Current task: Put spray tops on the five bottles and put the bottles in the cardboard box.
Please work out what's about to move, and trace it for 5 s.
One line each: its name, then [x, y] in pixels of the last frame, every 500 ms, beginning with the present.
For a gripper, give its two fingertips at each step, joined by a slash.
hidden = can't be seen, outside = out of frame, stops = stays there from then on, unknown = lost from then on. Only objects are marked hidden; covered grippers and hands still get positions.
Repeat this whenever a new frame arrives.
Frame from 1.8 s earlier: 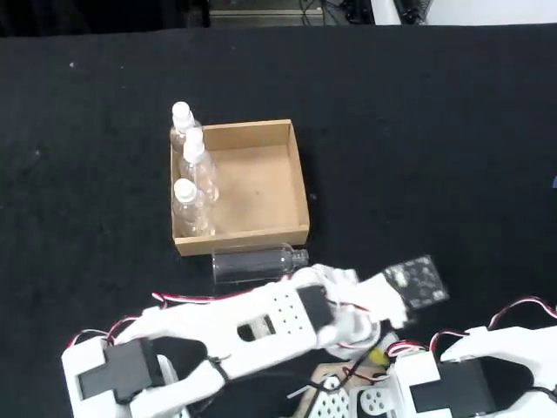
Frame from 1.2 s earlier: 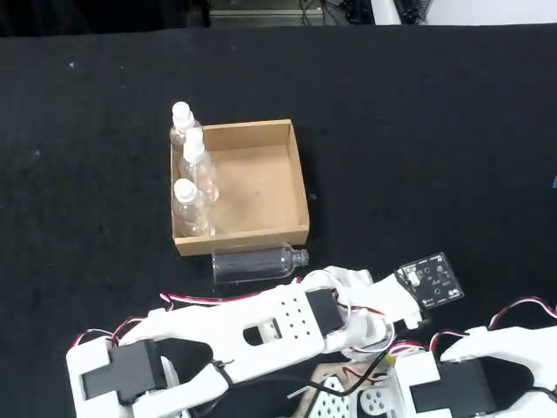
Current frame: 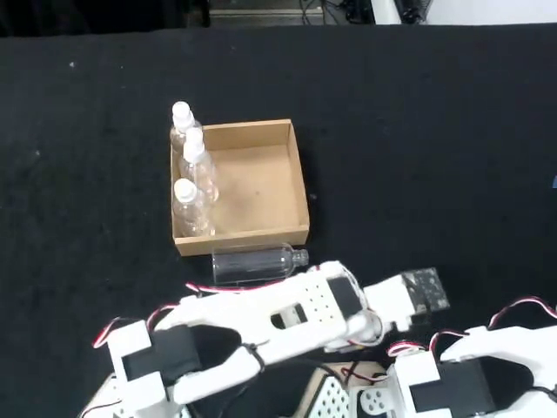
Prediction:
white spray top with tube: hidden hidden hidden hidden hidden hidden [291, 115] [288, 93] [295, 90] stops
clear plastic bottle: hidden hidden hidden hidden hidden hidden [482, 161] [376, 159] [344, 174] [319, 186] [317, 188]
left gripper: [355, 324]/[370, 345] [359, 329]/[373, 354] [359, 332]/[371, 355] [358, 335]/[365, 351] [346, 324]/[355, 340] [311, 232]/[332, 251] [275, 105]/[309, 124] [269, 82]/[306, 101] [277, 81]/[313, 97] [281, 79]/[317, 94] [278, 82]/[315, 98]
right gripper: outside outside outside outside outside outside [455, 150]/[498, 161] [345, 147]/[396, 151] [312, 166]/[363, 159] [286, 182]/[335, 166] [284, 183]/[333, 167]

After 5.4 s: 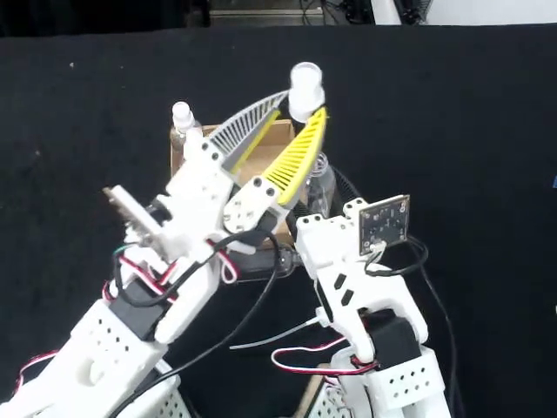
white spray top with tube: [307, 99] [312, 128] [318, 139] [325, 139] [314, 123] [291, 104] [284, 115] [271, 123] stops
clear plastic bottle: [318, 188] [318, 188] [318, 182] [319, 172] [309, 155] [290, 141] [281, 147] [271, 152] stops
left gripper: [289, 91]/[325, 108] [297, 112]/[339, 133] [233, 121]/[284, 133] [121, 121]/[183, 115] [61, 140]/[124, 121] [76, 176]/[128, 155] [83, 190]/[131, 167] stops
right gripper: [284, 183]/[333, 167] [284, 183]/[333, 167] [285, 172]/[337, 159] [288, 154]/[343, 146] [279, 136]/[333, 130] [264, 124]/[312, 117] [257, 126]/[301, 119] [247, 133]/[287, 125] [244, 136]/[282, 130] stops

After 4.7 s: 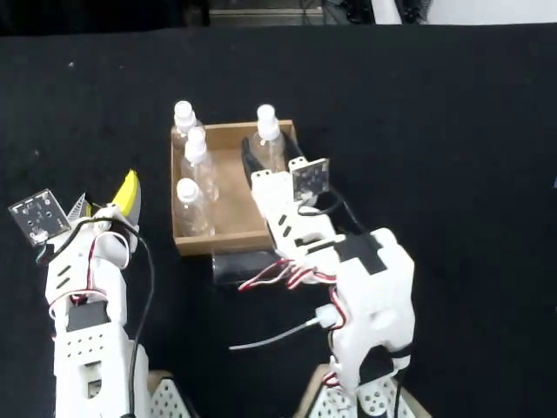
left gripper: [84, 192]/[132, 170] [85, 192]/[132, 170] [85, 192]/[132, 170] [85, 192]/[132, 170] [85, 192]/[132, 170] [86, 194]/[133, 171] [87, 198]/[134, 175] [84, 190]/[131, 168] [75, 193]/[122, 168] [67, 196]/[112, 169] [42, 208]/[77, 170]
right gripper: [245, 137]/[284, 132] [247, 136]/[285, 128] [248, 137]/[296, 125] [249, 139]/[301, 127] [251, 131]/[303, 119] [266, 133]/[322, 122] [300, 128]/[355, 128] [330, 133]/[378, 148] [296, 167]/[329, 193] [262, 200]/[281, 239] [243, 241]/[252, 283]

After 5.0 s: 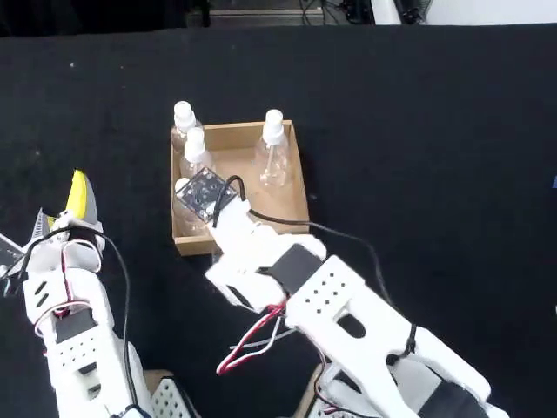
clear plastic bottle: [258, 263] [258, 263] [258, 263] [313, 251] [313, 250] [313, 249] hidden hidden hidden [401, 227] [401, 227]
right gripper: [243, 241]/[252, 283] [246, 246]/[251, 288] [257, 249]/[259, 288] [310, 238]/[311, 279] [302, 240]/[303, 280] [295, 243]/[295, 282] [311, 233]/[311, 274] [342, 215]/[341, 258] [374, 197]/[371, 243] [344, 188]/[344, 233] [329, 189]/[330, 233]

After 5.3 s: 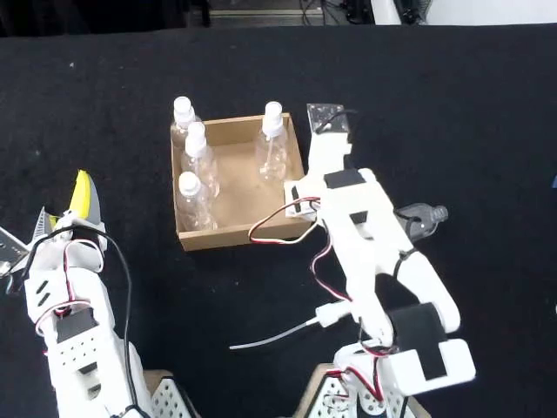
white spray top with tube: [272, 125] [273, 128] [276, 132] [281, 137] stops
clear plastic bottle: [272, 152] [272, 154] [275, 158] [280, 163] stops
clear plastic bottle: [401, 227] [401, 227] [401, 227] [401, 227] [401, 227] hidden [401, 228] [401, 232] [398, 234] [396, 250] [398, 277]
right gripper: [325, 192]/[326, 234] [321, 196]/[325, 237] [319, 201]/[324, 240] [319, 205]/[326, 244] [327, 200]/[332, 240] [374, 183]/[369, 225] [445, 195]/[416, 225] [439, 209]/[410, 227] [433, 224]/[402, 222] [432, 227]/[402, 217] [438, 222]/[412, 222]

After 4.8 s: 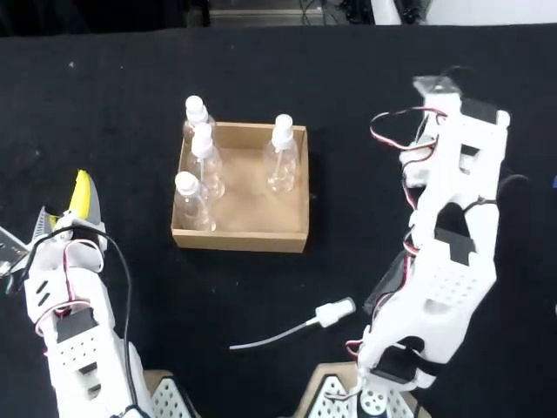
clear plastic bottle: [399, 277] [395, 277] [393, 280] [393, 283] [392, 286] [405, 257] [438, 246] [448, 243] [446, 236] [467, 225] [430, 193]
right gripper: [438, 218]/[413, 223] [438, 229]/[412, 220] [431, 249]/[402, 235] [422, 271]/[390, 255] [413, 293]/[378, 274] [423, 267]/[385, 264] [454, 232]/[422, 259] [464, 229]/[431, 253] [464, 225]/[429, 248] [488, 219]/[448, 234] [453, 191]/[407, 185]

